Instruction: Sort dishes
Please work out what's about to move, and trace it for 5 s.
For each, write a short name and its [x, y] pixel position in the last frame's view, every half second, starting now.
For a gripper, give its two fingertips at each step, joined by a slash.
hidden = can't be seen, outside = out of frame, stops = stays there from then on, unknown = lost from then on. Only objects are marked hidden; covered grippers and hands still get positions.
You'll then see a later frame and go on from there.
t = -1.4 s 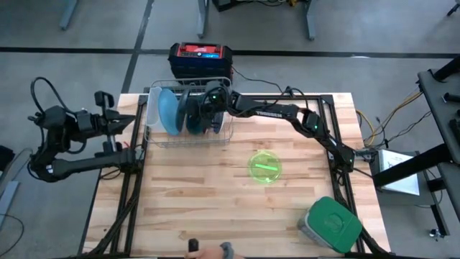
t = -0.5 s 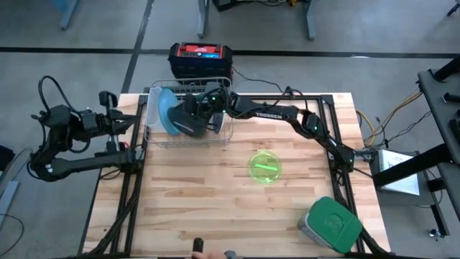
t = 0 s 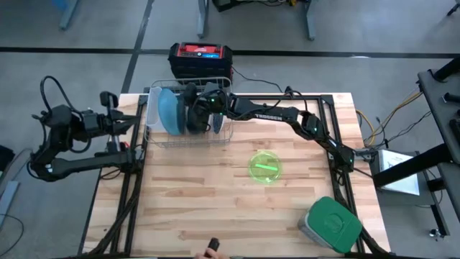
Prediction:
robot's left gripper: [142, 117]/[142, 117] [144, 117]/[144, 117] [144, 117]/[144, 117] [149, 119]/[149, 119] [170, 118]/[170, 118] [187, 111]/[187, 112] [194, 121]/[196, 127] [198, 121]/[201, 129] stops
robot's right gripper: [181, 101]/[178, 97] [182, 99]/[177, 92] [185, 101]/[178, 91] [186, 88]/[180, 77] [212, 89]/[214, 74] [228, 107]/[229, 96] [242, 110]/[243, 100] [249, 113]/[250, 102] [248, 114]/[249, 103] [231, 124]/[231, 116] [223, 129]/[223, 129]

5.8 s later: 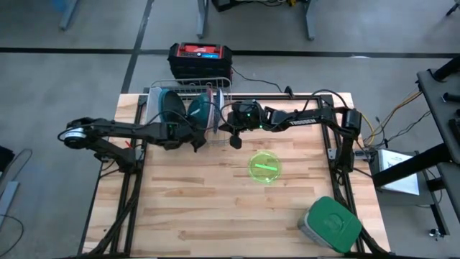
robot's left gripper: [192, 115]/[197, 121] [196, 119]/[200, 126] [204, 119]/[208, 129] [195, 116]/[198, 125] [195, 119]/[199, 128] [201, 127]/[205, 137] [203, 124]/[207, 134] [200, 121]/[204, 130] [200, 122]/[204, 131] [197, 117]/[202, 126] [196, 120]/[201, 129]

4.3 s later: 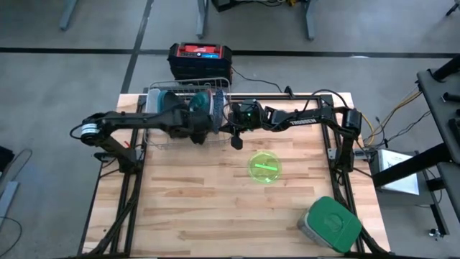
translucent white plastic lid: [155, 109] [155, 109] [155, 108] [155, 108] [155, 108] [155, 108] [154, 109] [152, 114] [150, 119] stops
dark teal plate: [200, 112] [200, 112] [199, 113] [199, 113] [198, 113] [198, 113] [197, 114] [196, 118] stops
robot's left gripper: [188, 110]/[194, 118] [196, 122]/[201, 131] [188, 108]/[194, 117] [197, 113]/[200, 123] [201, 98]/[204, 108] [199, 83]/[199, 83] [204, 96]/[204, 96] [197, 102]/[197, 102] [190, 98]/[190, 98] [195, 98]/[195, 99] [194, 96]/[194, 97]

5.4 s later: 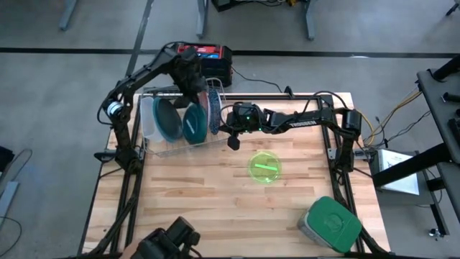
robot's right gripper: [220, 131]/[220, 131] [220, 131]/[220, 131] [221, 129]/[221, 129] [212, 133]/[214, 130] [207, 132]/[213, 125] [201, 133]/[207, 127] [200, 138]/[206, 133] [201, 143]/[206, 139] [198, 140]/[204, 136] [194, 135]/[200, 131] [206, 144]/[209, 136]

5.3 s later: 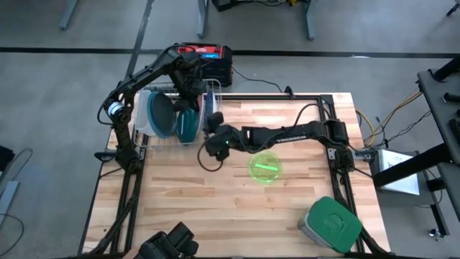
robot's right gripper: [205, 138]/[203, 131] [201, 136]/[197, 128] [197, 135]/[193, 128] [195, 135]/[191, 129] [199, 134]/[194, 128] [198, 132]/[193, 127] [198, 129]/[193, 124] [195, 134]/[190, 128] [187, 139]/[182, 131] [184, 143]/[179, 136] [197, 137]/[192, 132]

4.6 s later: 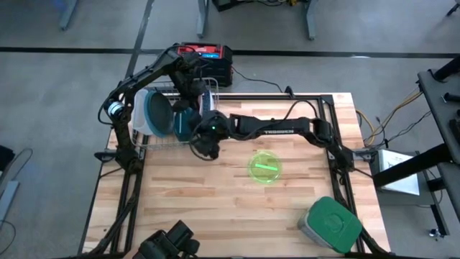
robot's left gripper: [200, 112]/[200, 112] [200, 112]/[200, 112] [200, 112]/[200, 112] [194, 99]/[194, 99] [188, 94]/[188, 94] [186, 104]/[186, 104] [194, 93]/[194, 93] [187, 104]/[187, 104] stops
robot's right gripper: [188, 141]/[184, 134] [198, 135]/[193, 130] [197, 131]/[192, 125] [205, 125]/[202, 120] [208, 130]/[207, 129] [209, 129]/[209, 129] [207, 128]/[207, 128] [207, 126]/[207, 126] [205, 123]/[205, 123] [199, 126]/[201, 122] [192, 129]/[197, 121]

